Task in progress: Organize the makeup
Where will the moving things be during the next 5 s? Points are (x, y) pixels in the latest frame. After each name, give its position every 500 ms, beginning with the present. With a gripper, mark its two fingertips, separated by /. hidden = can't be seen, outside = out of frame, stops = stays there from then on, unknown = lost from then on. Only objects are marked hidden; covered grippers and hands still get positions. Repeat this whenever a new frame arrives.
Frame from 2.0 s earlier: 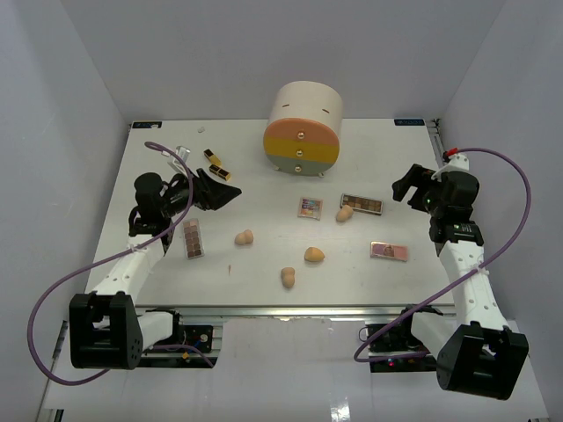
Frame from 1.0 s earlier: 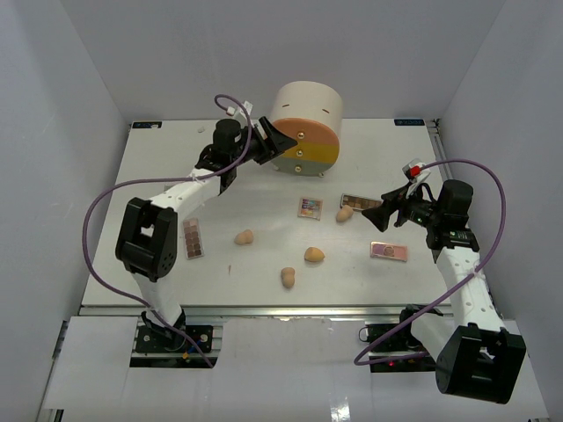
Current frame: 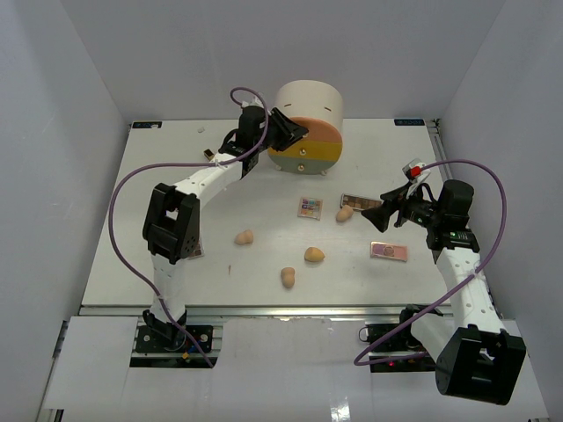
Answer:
orange drawer: (305, 128) (305, 136) (300, 148) stops
beige egg-shaped sponge: (344, 214) (344, 214) (344, 214) (344, 214) (344, 214) (344, 214) hidden hidden (324, 172) (316, 151) (312, 149)
robot's left gripper: (302, 135)/(307, 130) (301, 140)/(306, 136) (292, 165)/(296, 162) (286, 170)/(304, 159) (281, 168)/(300, 164) (243, 188)/(267, 197) (213, 194)/(241, 203) (208, 199)/(236, 207) (208, 199)/(237, 207) (210, 201)/(238, 209) (217, 205)/(244, 214)
robot's right gripper: (362, 210)/(380, 196) (362, 210)/(380, 196) (362, 209)/(380, 194) (360, 211)/(377, 195) (356, 224)/(369, 200) (347, 231)/(346, 208) (343, 234)/(337, 214) (339, 212)/(338, 210) (330, 205)/(330, 205) (306, 136)/(307, 133) (303, 140)/(312, 124)

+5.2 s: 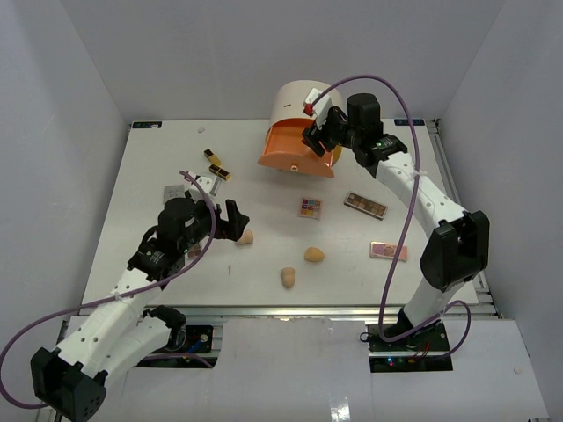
beige gourd-shaped sponge: (244, 237) (244, 237) (244, 237) (244, 237) (257, 181) (291, 140) (298, 141) (301, 145) hidden hidden hidden
tan teardrop sponge: (314, 254) (314, 254) (314, 254) (314, 254) (314, 254) (314, 254) (314, 254) (314, 254) (314, 254) (314, 254) (308, 227)
robot's left gripper: (222, 209)/(248, 217) (231, 234)/(249, 234) (234, 233)/(251, 232) (247, 233)/(247, 233) (255, 183)/(256, 183) (296, 127)/(297, 127) (286, 131)/(308, 133) (273, 127)/(299, 133) (230, 189)/(256, 199) (233, 233)/(254, 236) (237, 253)/(257, 250)
robot's right gripper: (302, 140)/(314, 123) (338, 188)/(348, 165) (346, 219)/(351, 198) (345, 221)/(350, 200) (348, 219)/(354, 198) (352, 217)/(358, 196) (351, 217)/(358, 196) (330, 238)/(332, 213) (316, 268)/(314, 246) (317, 261)/(316, 249) (313, 247)/(313, 246)

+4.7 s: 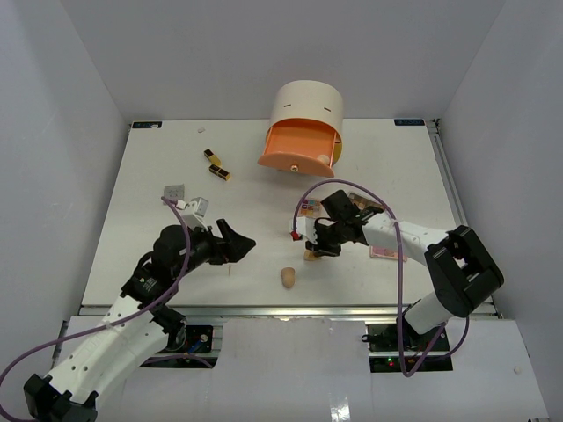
tan teardrop sponge: (313, 254) (304, 204) (311, 162) (316, 142) (318, 149) stops
beige gourd-shaped sponge: (288, 277) (288, 277) (288, 277) (288, 277) (288, 277) (292, 272) (301, 254) (296, 154) (302, 136) (300, 149) (300, 150)
robot's left gripper: (234, 243)/(254, 242) (242, 259)/(261, 255) (248, 264)/(267, 260) (256, 274)/(276, 272) (267, 275)/(287, 276) (286, 274)/(295, 274) (295, 264)/(296, 264) (297, 145)/(299, 145) (301, 135)/(302, 135) (294, 128)/(310, 130) (276, 136)/(301, 140)
robot's right gripper: (314, 255)/(314, 252) (309, 206)/(309, 205) (319, 137)/(320, 135) (314, 145)/(324, 129) (330, 144)/(342, 126) (345, 205)/(355, 188) (357, 203)/(368, 186) (359, 204)/(369, 187) (358, 206)/(368, 190) (357, 207)/(367, 190) (352, 218)/(358, 199)

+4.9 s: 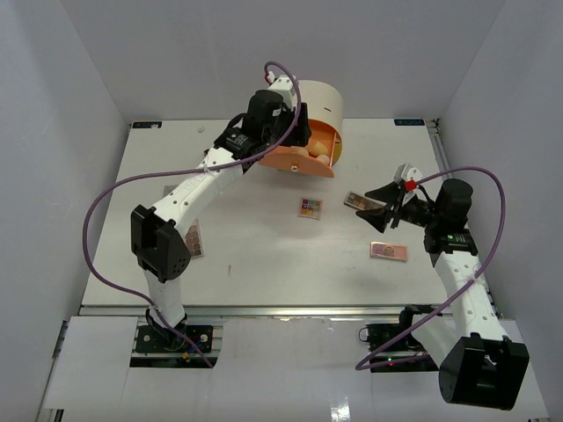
orange drawer: (300, 148) (300, 148) (300, 148) (300, 145) (302, 138) (305, 130) (306, 127) (306, 127) (306, 127) (306, 127) (302, 132)
yellow drawer: (304, 148) (304, 148) (304, 148) (304, 148) (304, 147) (304, 147) (304, 147) (304, 147) (304, 147) (304, 147) (298, 158)
robot's left gripper: (287, 129)/(310, 132) (233, 159)/(260, 164) (208, 206)/(236, 209) (201, 204)/(229, 206) (201, 205)/(229, 206) (203, 205)/(231, 207) (215, 205)/(243, 209) (279, 190)/(299, 189) (299, 158)/(316, 155) (302, 152)/(308, 151) (297, 162)/(303, 160)
robot's right gripper: (356, 211)/(365, 193) (328, 205)/(328, 200) (284, 203)/(284, 201) (287, 180)/(288, 177) (296, 157)/(297, 155) (302, 141)/(304, 138) (296, 154)/(297, 150) (336, 183)/(340, 177) (359, 199)/(363, 192) stops

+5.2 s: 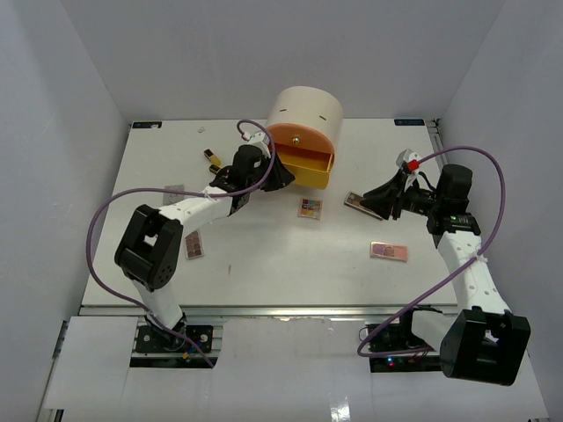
pink blush palette: (389, 251) (389, 251) (389, 251) (389, 251) (389, 251) (389, 251) (384, 247) (361, 215) (323, 183) hidden hidden
robot's left gripper: (288, 178)/(294, 177) (282, 183)/(301, 180) (266, 177)/(289, 180) (227, 192)/(254, 200) (213, 197)/(241, 205) (212, 199)/(241, 206) (210, 202)/(239, 208) stops
robot's right gripper: (360, 201)/(364, 194) (360, 204)/(370, 191) (368, 215)/(385, 195) (383, 253)/(385, 226) (385, 260)/(387, 234) (384, 262)/(386, 241) (380, 257)/(381, 244) (355, 225)/(357, 210) (319, 193)/(324, 177) (297, 158)/(306, 143) (300, 154)/(309, 140)

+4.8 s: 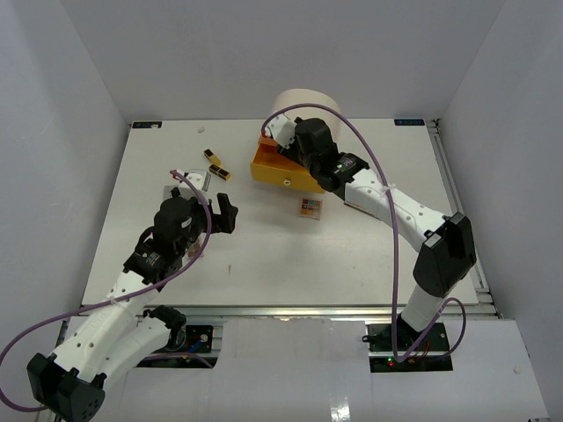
long mauve eyeshadow palette: (193, 238) (193, 238) (193, 238) (193, 238) (193, 238) (193, 238) (193, 238) (193, 238) (218, 216) (241, 195) (275, 161)
robot's left gripper: (207, 203)/(236, 207) (207, 203)/(235, 207) (207, 203)/(235, 207) (206, 204)/(235, 208) (206, 204)/(234, 208) (193, 218)/(219, 212) (186, 237)/(211, 228) (180, 241)/(205, 233) (187, 239)/(203, 234) (241, 195)/(251, 187) (273, 162)/(278, 148)
robot's right gripper: (300, 148)/(310, 134) (299, 163)/(311, 144) (293, 171)/(310, 145) (312, 174)/(326, 145) (347, 187)/(361, 164) (348, 204)/(360, 186) stops

